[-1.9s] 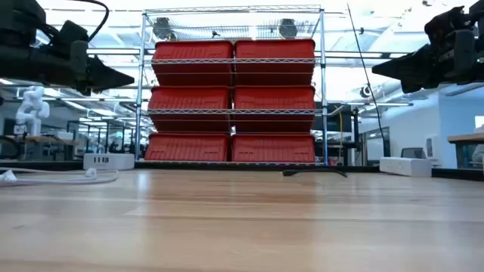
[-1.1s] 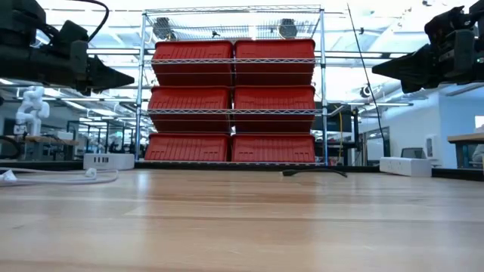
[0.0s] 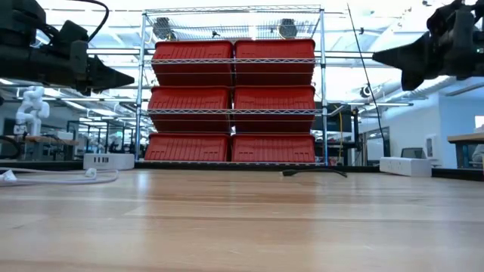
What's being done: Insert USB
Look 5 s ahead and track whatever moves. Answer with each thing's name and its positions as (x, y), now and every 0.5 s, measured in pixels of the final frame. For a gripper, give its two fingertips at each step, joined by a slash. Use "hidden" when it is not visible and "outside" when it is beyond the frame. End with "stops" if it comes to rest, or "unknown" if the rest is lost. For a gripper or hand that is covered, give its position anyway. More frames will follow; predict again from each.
white power strip: (405, 167) (405, 167) (405, 167) (405, 167) (404, 167) (397, 166) (377, 164) (362, 164) (353, 162) (345, 157) (339, 161)
short black USB cable: (314, 172) (314, 172) (314, 172) (314, 172) (314, 172) (314, 172) (314, 172) (314, 172) (306, 172) (292, 172) (290, 172)
robot's right gripper: (372, 58)/(372, 58) (365, 87)/(365, 87) (375, 113)/(375, 113) (387, 142)/(396, 142) (392, 154)/(413, 152) (391, 170)/(411, 168) (373, 168)/(390, 169) (349, 153)/(367, 158) (339, 168)/(359, 175) (352, 146)/(372, 144) (341, 152)/(359, 150)

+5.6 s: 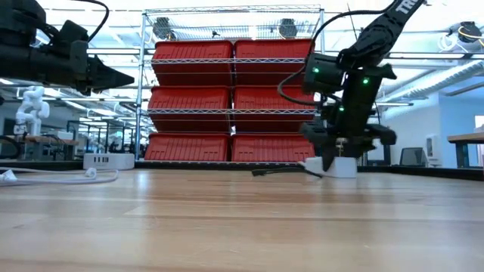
white power strip: (331, 167) (300, 165) (305, 166) stops
short black USB cable: (287, 172) (256, 172) stops
robot's right gripper: (326, 175)/(344, 175) (296, 170)/(314, 174) (297, 173)/(320, 177) (299, 168)/(323, 170) (303, 133)/(324, 137) (338, 114)/(349, 127) outside outside outside (355, 168)/(362, 168) (335, 145)/(349, 151)

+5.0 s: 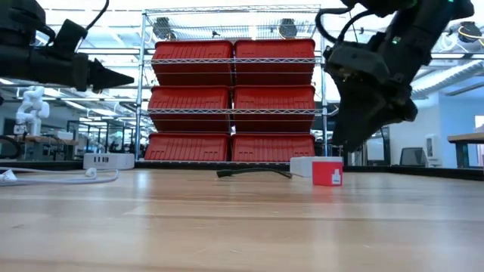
red and white USB charger: (327, 172) (327, 172) (312, 171) (310, 170) (288, 167) (237, 171) (237, 171) (237, 171) (237, 171) (234, 170) (214, 169)
robot's right gripper: (335, 145)/(349, 151) (324, 173)/(342, 175) (331, 156)/(332, 157) (316, 137)/(330, 145) (297, 158)/(320, 165) (268, 142)/(288, 153) (261, 150)/(265, 152) (249, 148)/(250, 149) (240, 136)/(249, 147) (240, 160)/(243, 162) (251, 172)/(254, 173)

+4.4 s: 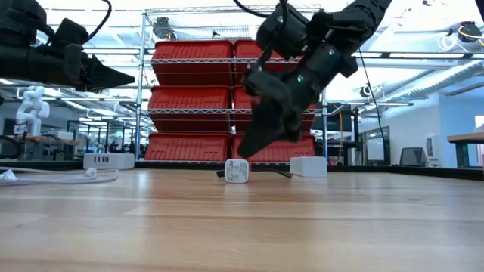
red and white USB charger: (237, 171) (220, 169) (191, 170) (181, 170) (175, 170) (171, 170) (165, 170) (165, 170) (165, 170) (165, 170) (177, 158)
robot's right gripper: (240, 155)/(244, 158) (249, 171)/(252, 172) (229, 148)/(233, 150) (192, 148)/(208, 155) (178, 170)/(197, 173) (177, 162)/(191, 168) (178, 146)/(193, 152) (167, 147)/(183, 154) (166, 158)/(183, 163) (165, 171)/(178, 174) (176, 165)/(183, 166)

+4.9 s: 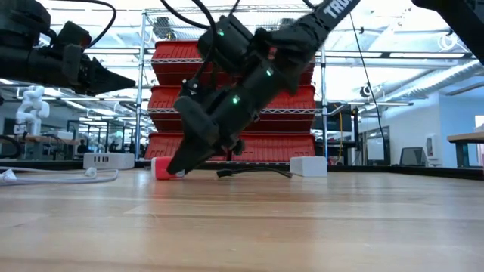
red and white USB charger: (168, 168) (214, 116) (258, 123) (301, 130) (319, 142) (312, 143) (313, 144) stops
robot's right gripper: (172, 169)/(179, 170) (229, 111)/(231, 113) (285, 101)/(284, 101) (311, 125)/(309, 125) (331, 137)/(327, 137) (321, 137)/(318, 137) (325, 136)/(321, 136) (328, 141)/(324, 141) stops

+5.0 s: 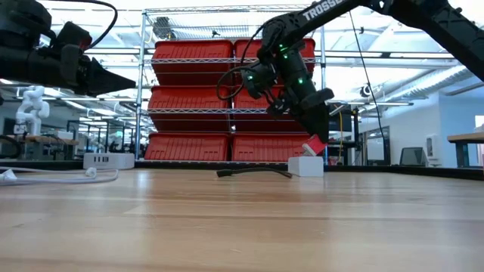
red and white USB charger: (314, 147) (157, 164) (105, 164) (75, 164) (75, 164) (75, 164) (81, 164) (91, 163) (95, 163) (136, 163) (157, 164)
robot's left gripper: (134, 88)/(134, 87) (135, 93)/(135, 93) (135, 99)/(135, 98) (137, 102)/(137, 102) (116, 114)/(116, 114) (63, 133)/(63, 133) (68, 151)/(68, 151) (94, 167)/(94, 167) (85, 138)/(85, 138) (99, 162)/(99, 162) (142, 155)/(142, 155)
robot's right gripper: (327, 141)/(324, 141) (311, 130)/(311, 130) (243, 126)/(244, 129) (244, 147)/(243, 147) (247, 108)/(247, 108) (252, 113)/(252, 113) stops

